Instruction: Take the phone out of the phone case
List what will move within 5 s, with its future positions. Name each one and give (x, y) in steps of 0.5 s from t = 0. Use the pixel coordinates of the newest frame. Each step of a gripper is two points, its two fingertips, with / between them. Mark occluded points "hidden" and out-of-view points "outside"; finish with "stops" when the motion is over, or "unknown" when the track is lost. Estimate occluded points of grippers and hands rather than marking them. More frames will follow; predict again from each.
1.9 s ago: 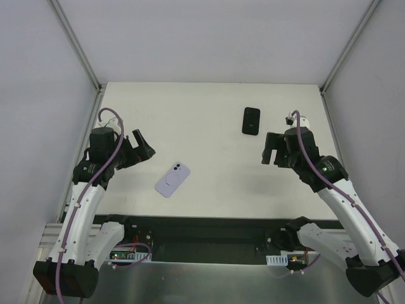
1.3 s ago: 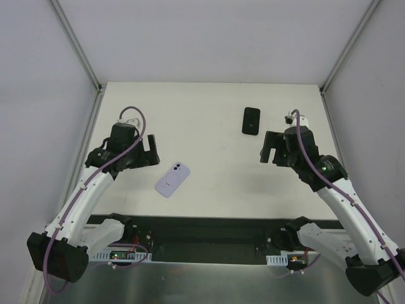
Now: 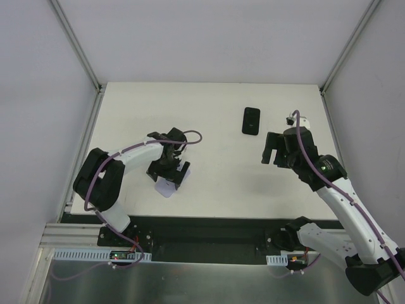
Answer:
lavender phone case: (173, 179) (173, 179) (175, 179) (192, 175) (198, 174) (199, 173) (199, 174) (199, 174) (198, 174) (196, 175) (199, 165)
light blue phone with black screen: (173, 179) (173, 179) (175, 179) (192, 175) (198, 174) (199, 173) (199, 174) (199, 174) (198, 174) (197, 175) (200, 165)
robot's left gripper: (157, 181)/(177, 189) (158, 182)/(178, 191) (163, 183)/(178, 191) (181, 177)/(197, 180) (188, 179)/(203, 181) (191, 180)/(204, 182) (190, 176)/(208, 184) (194, 178)/(204, 186) (197, 178)/(198, 179) (194, 182)/(196, 183) (195, 169)/(196, 169)
robot's right gripper: (265, 154)/(289, 157) (265, 154)/(288, 157) (265, 154)/(289, 158) (240, 166)/(257, 175) (218, 169)/(229, 182) (203, 175)/(204, 175) (203, 174)/(204, 175) (204, 175)/(205, 176) (199, 165)/(213, 181) (222, 142)/(233, 159) (228, 148)/(240, 160)

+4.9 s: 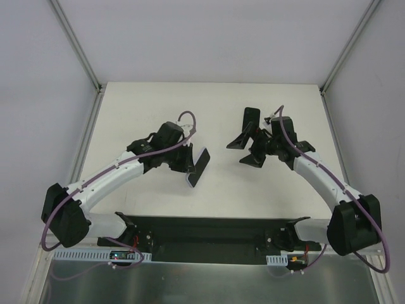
lavender phone case: (197, 167) (206, 154) (211, 143) (211, 137) (209, 138) (206, 143) (205, 141) (205, 136) (204, 133) (201, 129) (199, 125)
light blue phone with black screen: (199, 167) (206, 154) (211, 143) (211, 137) (209, 137) (206, 143) (205, 141) (205, 136) (204, 132) (201, 129) (199, 125)
robot's left gripper: (194, 171)/(196, 171) (203, 157)/(204, 157) (205, 148)/(206, 148) (205, 142)/(205, 141) (206, 140)/(206, 133) (208, 138)/(208, 137) (206, 136)/(206, 134) (205, 130)/(205, 129) (205, 128)/(205, 126) (203, 126)/(203, 124) (199, 120)/(198, 118)
robot's right gripper: (228, 147)/(240, 160) (225, 157)/(232, 166) (219, 144)/(224, 153) (215, 131)/(215, 133) (211, 134)/(211, 135) (209, 138)/(210, 138) (219, 157)/(222, 159) (217, 156)/(219, 158) (215, 150)/(215, 151) (213, 147)/(213, 147) (208, 139)/(208, 139)

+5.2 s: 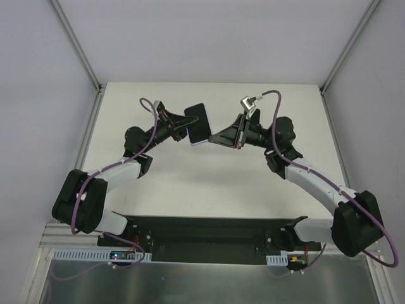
lavender phone case: (198, 124) (197, 125) (198, 129) (201, 136) (201, 139) (200, 142) (199, 142) (199, 141) (197, 142) (195, 142) (193, 145)
light blue phone with black screen: (198, 124) (197, 125) (198, 129) (201, 136) (201, 139) (200, 141) (199, 141) (199, 141) (197, 141) (195, 141) (193, 145)
robot's left gripper: (199, 119)/(198, 118) (199, 120)/(198, 119) (198, 124)/(197, 122) (204, 129)/(203, 128) (203, 133)/(203, 132) (202, 135)/(202, 134) (201, 137)/(202, 136) (201, 136)/(201, 135) (199, 136)/(200, 135) (198, 135)/(198, 134) (195, 138)/(196, 137)
robot's right gripper: (208, 139)/(208, 139) (207, 142)/(207, 142) (209, 144)/(209, 144) (216, 146)/(219, 150) (219, 142)/(229, 146) (218, 159)/(235, 160) (217, 156)/(234, 155) (209, 154)/(228, 153) (212, 154)/(231, 154) (208, 156)/(227, 157) (202, 161)/(218, 164)

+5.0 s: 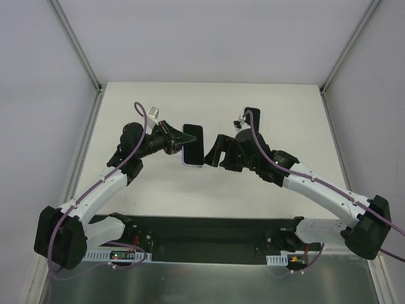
lavender phone case: (193, 146) (190, 139) (187, 136) (186, 133) (190, 133) (199, 133) (229, 132) (244, 159) (245, 171) (242, 174) (242, 175)
light blue phone with black screen: (193, 145) (190, 137) (187, 134) (186, 132) (189, 131) (198, 132) (228, 131) (240, 159) (241, 172) (239, 175) (239, 175)
robot's left gripper: (196, 139)/(196, 137) (194, 130)/(194, 129) (191, 128)/(191, 126) (188, 127)/(188, 125) (193, 125)/(193, 124) (199, 128)/(199, 127) (211, 161)/(215, 149) (209, 157)/(219, 145) (190, 155)/(199, 142) (192, 168)/(204, 154) (193, 169)/(204, 154)
robot's right gripper: (202, 161)/(219, 164) (194, 159)/(206, 163) (195, 152)/(206, 158) (194, 145)/(202, 152) (194, 142)/(199, 148) (201, 145)/(201, 146) (235, 142)/(236, 142) (253, 167)/(253, 167) (250, 177)/(250, 177) (245, 180)/(246, 180) (246, 180)/(247, 179)

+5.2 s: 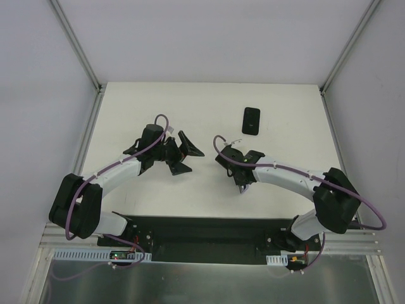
lavender phone case: (242, 175) (241, 175) (239, 174) (239, 173) (238, 173) (238, 172) (237, 172) (235, 172) (235, 171) (233, 170) (229, 170)
light blue phone with black screen: (239, 175) (238, 175) (237, 174) (237, 173) (236, 173) (235, 172) (234, 172) (231, 172) (231, 171) (229, 170) (226, 170)
robot's left gripper: (193, 169)/(204, 154) (193, 169)/(204, 154) (193, 169)/(204, 154) (193, 169)/(204, 154) (202, 178)/(215, 165) (215, 179)/(230, 168) (218, 177)/(232, 167) (219, 178)/(233, 169) (216, 177)/(231, 169) (206, 188)/(221, 180) (214, 186)/(229, 185)
robot's right gripper: (245, 180)/(247, 179) (242, 180)/(244, 180) (240, 181)/(242, 180) (241, 181)/(243, 181) (240, 182)/(242, 181) (240, 182)/(241, 181) (238, 179)/(239, 179) (234, 178)/(235, 178) (233, 178)/(234, 178) (231, 179)/(232, 179) (228, 179)/(229, 179)

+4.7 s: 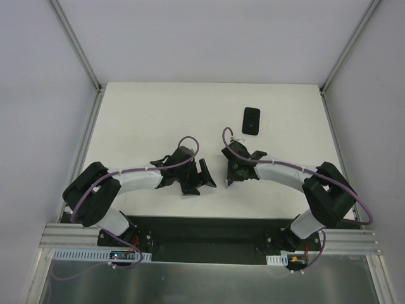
lavender phone case: (232, 170) (228, 170) (228, 174) (231, 175) (234, 175) (237, 175) (239, 174) (240, 175) stops
robot's left gripper: (201, 193)/(216, 186) (219, 181)/(233, 182) (216, 174)/(230, 178) (213, 171)/(226, 179) (217, 170)/(230, 180) (220, 173)/(231, 182) (224, 176)/(230, 180) (227, 179)/(228, 180) (205, 172)/(207, 172) (209, 174)/(211, 175) (218, 177)/(220, 178)
robot's right gripper: (230, 179)/(231, 179) (227, 179)/(228, 179) (224, 184)/(226, 184) (226, 185)/(227, 186) (229, 186)/(230, 187) (231, 185)/(232, 186) (232, 182)/(233, 183) (233, 182)/(234, 182) (241, 189)/(242, 189) (238, 187)/(240, 187) (236, 183)/(237, 183)

